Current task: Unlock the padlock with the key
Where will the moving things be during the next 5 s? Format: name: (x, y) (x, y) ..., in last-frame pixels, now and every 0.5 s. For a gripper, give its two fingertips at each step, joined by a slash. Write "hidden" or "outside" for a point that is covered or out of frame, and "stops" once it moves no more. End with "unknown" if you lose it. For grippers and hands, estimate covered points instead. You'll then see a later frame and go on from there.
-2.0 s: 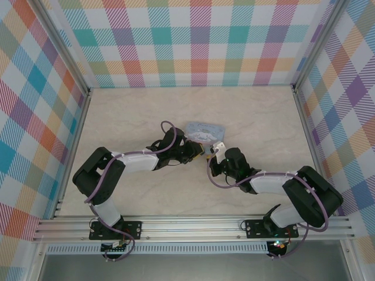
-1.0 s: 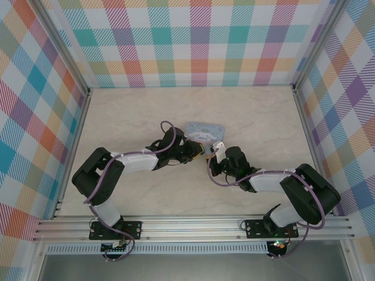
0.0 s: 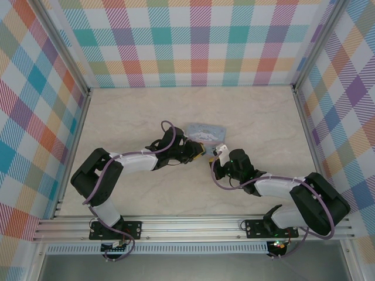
robot's right gripper: (211, 159)/(211, 159) (210, 159)/(211, 159) (209, 157)/(209, 157) (210, 156)/(210, 156) (210, 156)/(210, 156) (210, 155)/(210, 155) (209, 154)/(209, 153) (207, 154)/(208, 154) (207, 154)/(207, 154) (206, 153)/(206, 153) (203, 151)/(204, 151)

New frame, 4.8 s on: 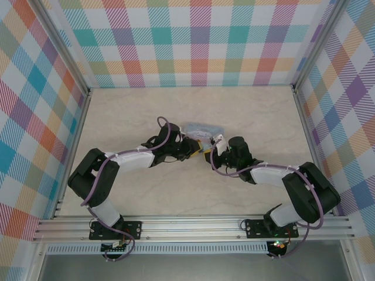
light blue cartoon tin box: (203, 137) (203, 137) (202, 139) (201, 143) (199, 146) (199, 147) (200, 145) stops
small blue padlock: (201, 149) (201, 151) (200, 154) (199, 160) (198, 164) (198, 165) (198, 164) (199, 162) stops
small silver key: hidden hidden (203, 159) (203, 164) (203, 167) (202, 168) (202, 166) (203, 165) (204, 164) hidden hidden
robot's left gripper: (200, 149)/(203, 147) (199, 151)/(205, 147) (185, 147)/(195, 138) (182, 157)/(188, 150) (193, 162)/(197, 157) (195, 168)/(199, 161) (198, 164)/(199, 160) (199, 160)/(199, 159) stops
robot's right gripper: (204, 151)/(204, 151) (203, 151)/(203, 151) (204, 155)/(204, 155) (205, 162)/(206, 162) (203, 165)/(203, 165) (202, 165)/(202, 165) (202, 165)/(202, 165) (201, 163)/(205, 164) (204, 164)/(211, 161) (204, 170)/(210, 164) (203, 164)/(205, 162)

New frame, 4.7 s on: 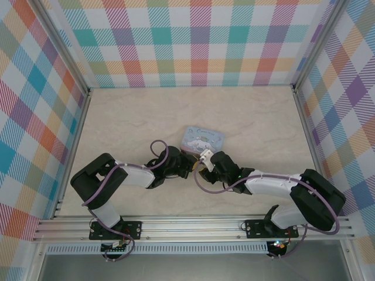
robot's right gripper: (202, 167)/(208, 162) (204, 163)/(204, 163) (203, 163)/(203, 163) (201, 164)/(201, 164) (202, 163)/(202, 162) (202, 163)/(203, 162) (203, 161)/(210, 155) (200, 169)/(206, 161) (199, 166)/(204, 159) (199, 161)/(199, 161) (199, 160)/(199, 160)

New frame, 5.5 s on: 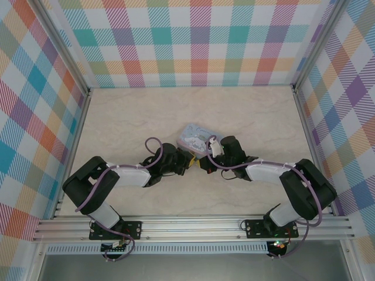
light blue cartoon tin box: (199, 142) (194, 142) (191, 141) (190, 141) (190, 141) (190, 141) (190, 141) (190, 140) (190, 140) (190, 140) (194, 139)
small blue padlock: (194, 160) (195, 159) (192, 158) (190, 158) (190, 158) (190, 158) (190, 157) (190, 157) (191, 156) (193, 156) (199, 154)
robot's left gripper: (195, 156)/(195, 155) (195, 156)/(195, 156) (190, 154)/(191, 154) (189, 154)/(189, 154) (189, 154)/(189, 154) (189, 154)/(189, 154) (189, 154)/(189, 154) (189, 154)/(189, 153) (190, 152)/(191, 152) (190, 155)/(192, 151) (175, 150)/(181, 140)
robot's right gripper: (199, 159)/(199, 159) (200, 160)/(207, 157) (197, 170)/(210, 155) (195, 165)/(203, 153) (194, 159)/(198, 154) (192, 164)/(197, 157) (191, 162)/(194, 158) (193, 158)/(193, 158) (195, 155)/(195, 155) (198, 155)/(198, 155) (204, 156)/(204, 156)

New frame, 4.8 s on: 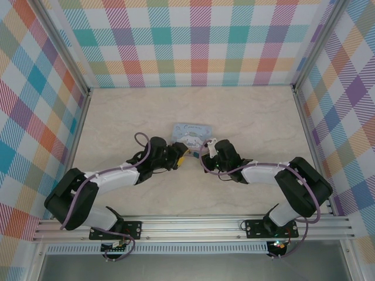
light blue cartoon tin box: (192, 139) (197, 139) (204, 133) stops
small blue padlock: (196, 155) (204, 154) (214, 148) (212, 151) (212, 150) (211, 150) (209, 150) (208, 150) (207, 150) (210, 148) (217, 143)
small silver key: (201, 157) (210, 157) (219, 153) (214, 157) (213, 157) (212, 157) (208, 156) (207, 157) (208, 159) (208, 154) (214, 149)
robot's left gripper: (184, 155)/(188, 147) (161, 134)/(171, 121) (174, 143)/(186, 131) (179, 141)/(192, 131) (179, 140)/(191, 130) (179, 140)/(191, 130) (179, 139)/(192, 129) (179, 139)/(192, 129) (178, 142)/(191, 132) (176, 147)/(189, 138) (177, 147)/(190, 138)
robot's right gripper: (202, 155)/(202, 155) (210, 156)/(210, 156) (219, 152)/(219, 152) (217, 157)/(223, 157) (213, 151)/(219, 151) (211, 148)/(217, 149) (209, 148)/(214, 148) (207, 148)/(209, 149) (208, 150)/(209, 150) (211, 145)/(212, 145) (218, 140)/(219, 140)

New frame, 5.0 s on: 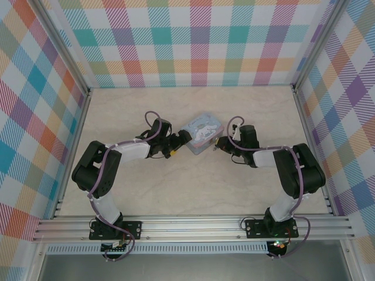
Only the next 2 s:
small blue padlock: (217, 143) (220, 151) (214, 181) stops
small silver key: (214, 149) (219, 157) (213, 186) (214, 189) (214, 189)
robot's left gripper: (177, 147)/(190, 138) (171, 144)/(185, 134) (155, 128)/(169, 118) (137, 131)/(153, 121) (108, 138)/(128, 129)
robot's right gripper: (218, 140)/(219, 140) (222, 142)/(223, 143) (213, 178)/(214, 178) (216, 171)/(226, 172) (245, 140)/(266, 142)

